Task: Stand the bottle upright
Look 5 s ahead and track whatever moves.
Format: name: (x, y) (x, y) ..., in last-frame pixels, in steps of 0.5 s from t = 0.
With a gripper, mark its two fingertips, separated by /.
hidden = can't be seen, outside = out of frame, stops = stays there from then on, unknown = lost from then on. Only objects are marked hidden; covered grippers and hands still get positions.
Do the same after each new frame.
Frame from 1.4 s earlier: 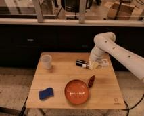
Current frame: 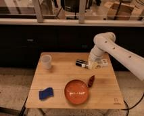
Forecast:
clear plastic bottle with white cap: (96, 64) (98, 66) (99, 67) (101, 69) (100, 70) (100, 71) (99, 72) (99, 73) stops
robot's right gripper: (89, 66)/(89, 65) (91, 67)/(91, 66) (94, 68)/(94, 67) (95, 68)/(95, 67) (96, 67)/(96, 67) (97, 69)/(97, 68) (97, 70)/(97, 69) (97, 70)/(97, 69) (98, 71)/(98, 70) stops

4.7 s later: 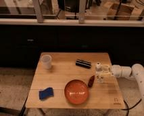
clear plastic bottle with white cap: (99, 73) (100, 73) (100, 74) (100, 74) (101, 74) (101, 74) (101, 74) (101, 74) stops
robot's right gripper: (98, 71)/(98, 70) (98, 71)/(98, 70) (99, 72)/(99, 71) (99, 71)/(99, 70) (99, 72)/(99, 71) (99, 72)/(99, 71) (100, 72)/(100, 71) (100, 72)/(100, 71) (100, 72)/(100, 71) stops

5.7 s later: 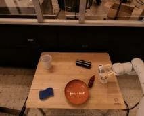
clear plastic bottle with white cap: (103, 75) (103, 75) (104, 75) (103, 75) (103, 75) (103, 75) (103, 76) (103, 76) (103, 76) (103, 77) (104, 78)
robot's right gripper: (101, 73)/(101, 72) (101, 73)/(101, 72) (102, 73)/(101, 72) (102, 73)/(102, 72) (103, 73)/(103, 72) (103, 74)/(103, 73) (103, 74)/(103, 73) (103, 74)/(103, 73) (103, 74)/(103, 73) (103, 75)/(103, 74) (102, 78)/(102, 77)

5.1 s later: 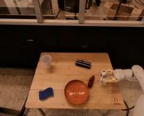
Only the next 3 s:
clear plastic bottle with white cap: (104, 78) (104, 78) (104, 79) (104, 79) (105, 78) (106, 78) (107, 78)
robot's right gripper: (102, 78)/(102, 77) (102, 78)/(102, 77) (104, 82)/(102, 75) (105, 86)/(102, 71) (108, 86)/(105, 71) (109, 86)/(107, 71) (110, 86)/(107, 71)

